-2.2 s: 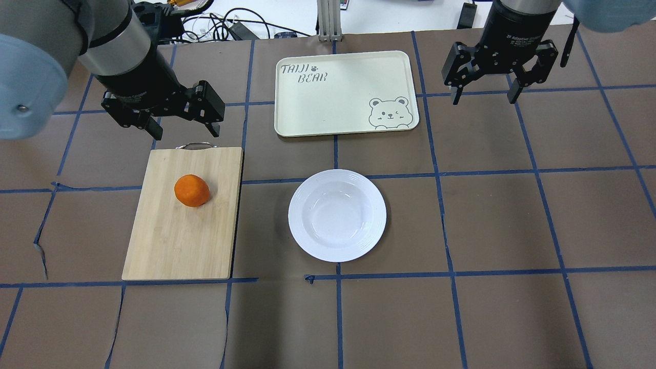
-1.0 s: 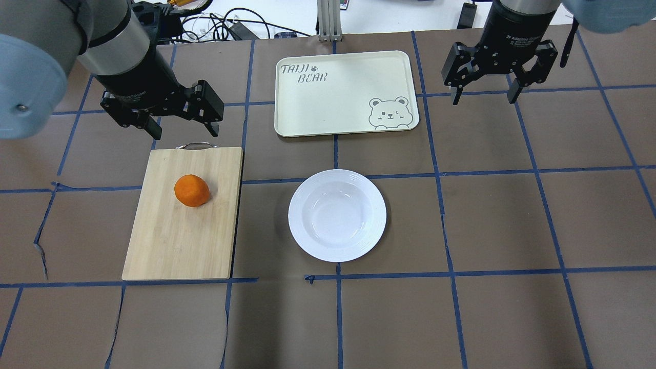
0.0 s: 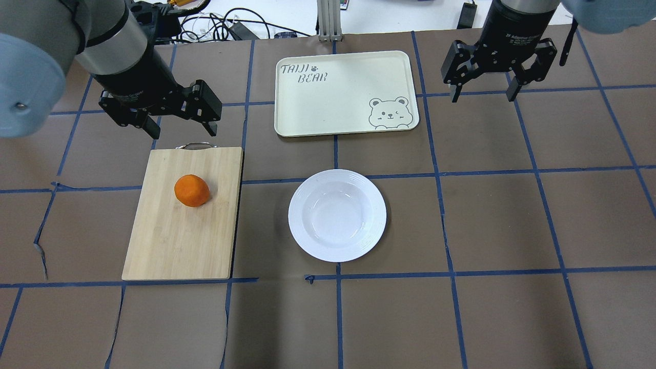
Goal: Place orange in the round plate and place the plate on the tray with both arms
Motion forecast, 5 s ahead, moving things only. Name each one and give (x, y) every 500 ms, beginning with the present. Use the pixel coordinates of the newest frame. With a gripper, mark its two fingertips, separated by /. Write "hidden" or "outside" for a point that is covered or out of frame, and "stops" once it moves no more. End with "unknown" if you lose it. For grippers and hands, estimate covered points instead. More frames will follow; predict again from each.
orange: (192, 191) (192, 191) (192, 191) (193, 191) (209, 189) (230, 187) (260, 191) (298, 203) (334, 213) stops
robot's left gripper: (157, 136)/(208, 132) (170, 155)/(215, 151) (166, 181)/(207, 183) (178, 184)/(215, 187) (183, 187)/(212, 190) (201, 182)/(230, 184) (266, 192)/(297, 189) (318, 211)/(347, 205) (316, 209)/(353, 201) (279, 182)/(320, 174) (215, 148)/(261, 136)
robot's right gripper: (455, 98)/(506, 97) (455, 97)/(506, 96) (455, 97)/(506, 96) (455, 98)/(506, 97) (455, 98)/(506, 97) (455, 98)/(506, 97) (455, 99)/(506, 98) (456, 99)/(507, 98) (456, 99)/(507, 98) (455, 103)/(505, 103) (456, 115)/(501, 117)

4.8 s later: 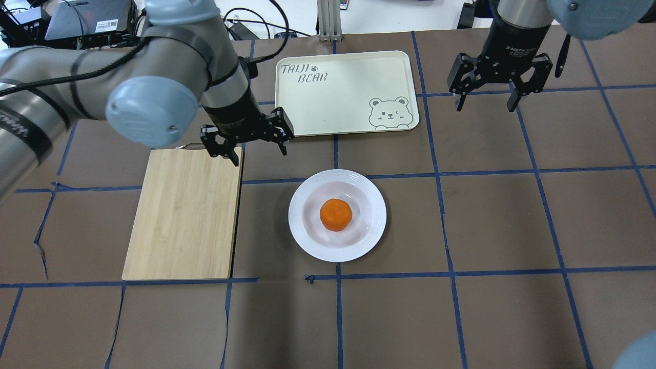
orange: (335, 214) (335, 214) (335, 214) (335, 214) (335, 214) (335, 214) (333, 215) (329, 211) (326, 205) (326, 175) (327, 114)
white round plate: (337, 215) (337, 215) (337, 215) (337, 215) (337, 215) (337, 215) (335, 215) (333, 212) (331, 207) (332, 178) (331, 117)
robot's left gripper: (240, 162)/(284, 152) (192, 136)/(242, 126) (170, 130)/(224, 122) (162, 135)/(218, 127) stops
robot's right gripper: (459, 109)/(507, 110) (436, 125)/(476, 129) (406, 147)/(440, 152) (383, 167)/(413, 171) (372, 186)/(395, 188) (355, 197)/(378, 197) (350, 199)/(372, 199) (353, 201)/(365, 200) (358, 196)/(360, 196) (358, 158)/(360, 158) (361, 112)/(363, 112)

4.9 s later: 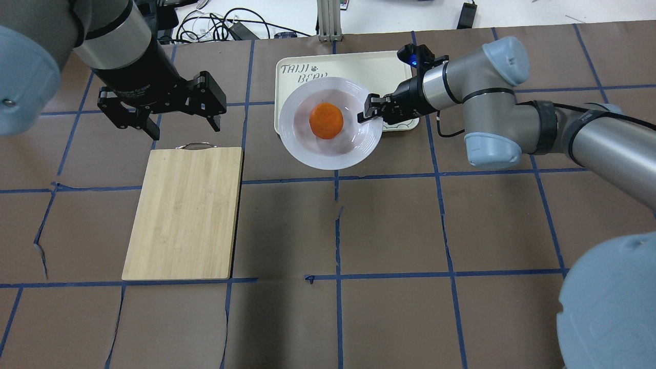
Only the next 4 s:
orange: (326, 120) (332, 86) (336, 78) (335, 81) (334, 83) (327, 93) stops
white round plate: (330, 123) (336, 88) (340, 81) (340, 84) (339, 86) stops
robot's right gripper: (360, 118)/(361, 119) (363, 82)/(365, 83) (367, 83)/(369, 84) (368, 83)/(369, 84) (366, 84)/(369, 85) (365, 78)/(383, 87) (386, 66)/(415, 75) (422, 68)/(463, 75) (458, 81)/(509, 86)

